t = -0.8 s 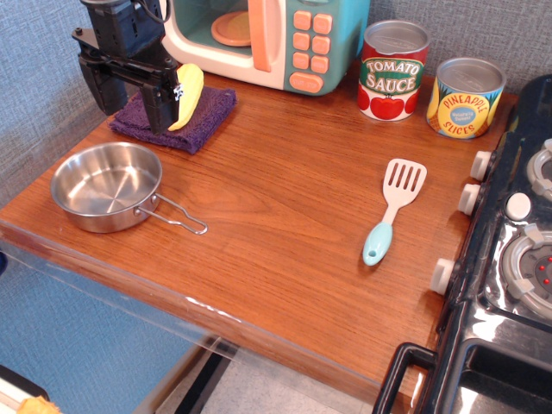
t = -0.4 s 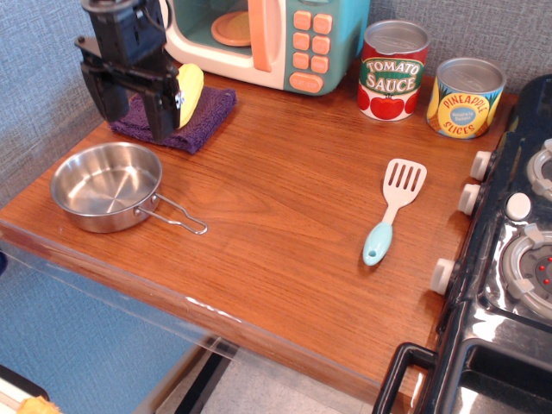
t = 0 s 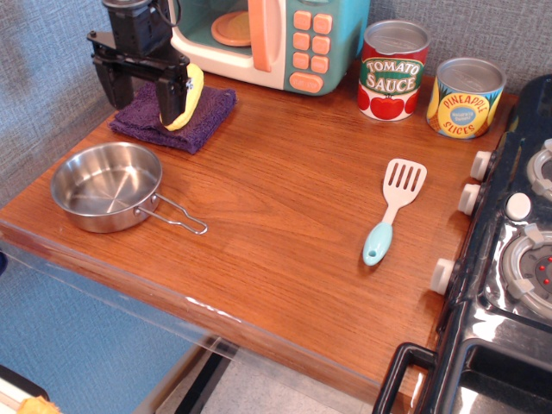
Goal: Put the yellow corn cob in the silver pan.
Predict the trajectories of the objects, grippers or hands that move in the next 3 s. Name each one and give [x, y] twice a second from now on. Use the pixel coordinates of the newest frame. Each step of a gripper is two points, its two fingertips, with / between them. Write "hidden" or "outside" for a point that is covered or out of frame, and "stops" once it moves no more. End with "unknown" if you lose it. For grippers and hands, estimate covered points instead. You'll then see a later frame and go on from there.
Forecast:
yellow corn cob: [182, 97] [178, 96] [166, 94] [155, 101] [142, 127] [129, 153] [116, 179]
black robot gripper: [122, 106]/[169, 122] [138, 108]/[185, 118] [141, 111]/[186, 116] [134, 119]/[173, 124] [112, 134]/[155, 142] [90, 149]/[137, 160] [68, 165]/[119, 179]

